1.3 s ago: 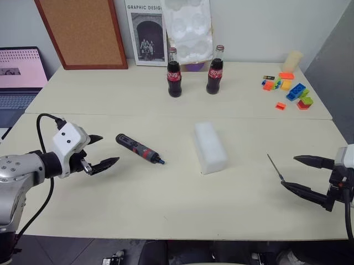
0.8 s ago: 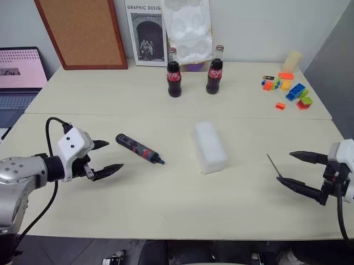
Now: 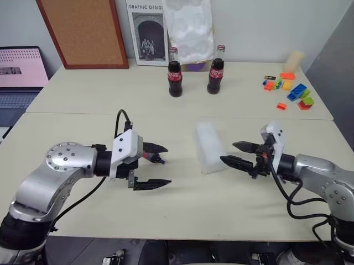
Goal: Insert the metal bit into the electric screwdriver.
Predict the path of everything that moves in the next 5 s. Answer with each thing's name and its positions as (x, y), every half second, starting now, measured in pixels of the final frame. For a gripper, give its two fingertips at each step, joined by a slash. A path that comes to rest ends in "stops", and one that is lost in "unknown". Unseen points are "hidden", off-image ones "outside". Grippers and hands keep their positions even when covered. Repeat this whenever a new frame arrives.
white foam block: (210, 148) (239, 136) (267, 123) (297, 117) (301, 126) (305, 135) (309, 139) stops
black electric screwdriver: (139, 149) hidden hidden (139, 149) (139, 149) (139, 149) (139, 149) (139, 149) (145, 148) (160, 144) (188, 132)
left gripper: (169, 151)/(172, 181) (184, 145)/(188, 176) (199, 139)/(203, 170) (217, 134)/(222, 166) (204, 132)/(206, 162) (191, 129)/(191, 159) (168, 140)/(159, 166) (161, 150)/(148, 173) (168, 147)/(156, 166) (179, 141)/(171, 155) (202, 120)/(204, 129)
right gripper: (232, 144)/(220, 157) (252, 138)/(242, 147) (272, 131)/(265, 138) (295, 131)/(290, 134) (294, 131)/(285, 142) (293, 132)/(279, 149) (258, 146)/(248, 168) (232, 156)/(224, 180) (233, 155)/(224, 179) (240, 154)/(230, 177) (251, 147)/(239, 171)

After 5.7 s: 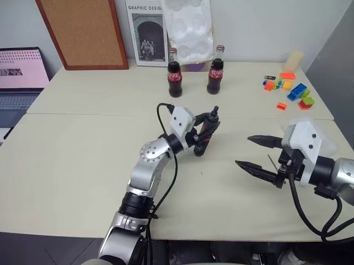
black electric screwdriver: (206, 133) (204, 136) (204, 137) (205, 138) (207, 138) (207, 137) (210, 130) (205, 124) (207, 128) (211, 142) (206, 146)
long metal bit: (277, 169) (277, 169) (277, 169) (274, 169) (271, 169) (264, 166) (245, 110) (224, 74) (222, 67) (222, 79) (223, 86)
left gripper: (212, 114)/(220, 122) (208, 118)/(217, 126) (206, 121)/(216, 130) (209, 122)/(218, 131) (211, 123)/(220, 132) (212, 121)/(221, 131) (212, 113)/(222, 120) (206, 107)/(215, 113) (207, 112)/(218, 117) (214, 125)/(222, 135) (208, 129)/(215, 141)
right gripper: (247, 138)/(235, 161) (265, 142)/(251, 160) (288, 146)/(270, 159) (282, 156)/(270, 165) (276, 166)/(270, 171) (266, 165)/(263, 167) (246, 112)/(244, 114) (225, 77)/(222, 81) (222, 70)/(219, 74) (221, 84)/(218, 88) (221, 91)/(218, 95)

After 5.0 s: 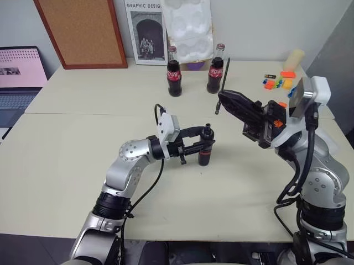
black electric screwdriver: (206, 146) (201, 150) (202, 146) (204, 146) (204, 154) (200, 158) stops
long metal bit: (223, 86) (219, 91) (216, 90) (217, 89) (219, 95) (218, 101) (208, 109) (203, 117) (202, 119) (203, 120) (206, 120)
left gripper: (208, 129)/(215, 141) (204, 132)/(211, 145) (205, 128)/(213, 140) (207, 127)/(214, 139) (207, 135)/(214, 149) (203, 141)/(210, 156) stops
right gripper: (221, 91)/(218, 95) (217, 95)/(214, 100) (214, 94)/(212, 98) (215, 93)/(213, 97) (218, 98)/(215, 103) (216, 105)/(213, 109) (206, 113)/(204, 117) (201, 120)/(199, 124) (201, 121)/(199, 125) (202, 122)/(200, 126) (204, 122)/(202, 126)

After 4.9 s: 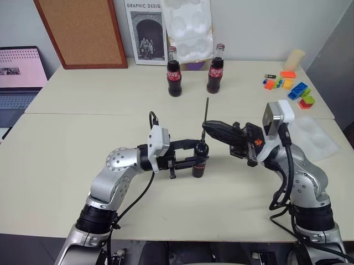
long metal bit: (205, 120) (207, 123) (208, 125) (210, 126) (210, 126) (208, 127) (210, 127) (208, 129) (206, 131) stops
right gripper: (204, 121)/(202, 125) (206, 125)/(204, 129) (205, 128)/(204, 132) (206, 130)/(205, 134) (206, 131)/(205, 135) (205, 130)/(204, 134) (206, 131)/(205, 135) (205, 132)/(204, 136) (204, 134)/(203, 138) (204, 136)/(205, 140) (204, 136)/(210, 150)

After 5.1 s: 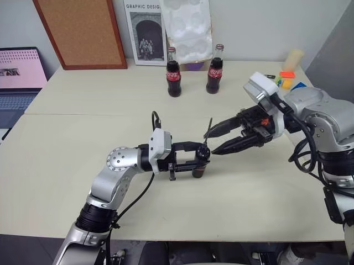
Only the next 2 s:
black electric screwdriver: (201, 160) (201, 160) (191, 143) (186, 133) (188, 135)
long metal bit: (208, 132) (208, 132) (220, 125) (222, 138) (222, 145)
left gripper: (205, 145)/(210, 162) (205, 144)/(210, 161) (199, 131)/(202, 145) (196, 129)/(195, 141) (199, 132)/(196, 145)
right gripper: (204, 136)/(211, 152) (209, 118)/(218, 150) (235, 116)/(231, 148) (253, 127)/(242, 156) (253, 137)/(243, 165)

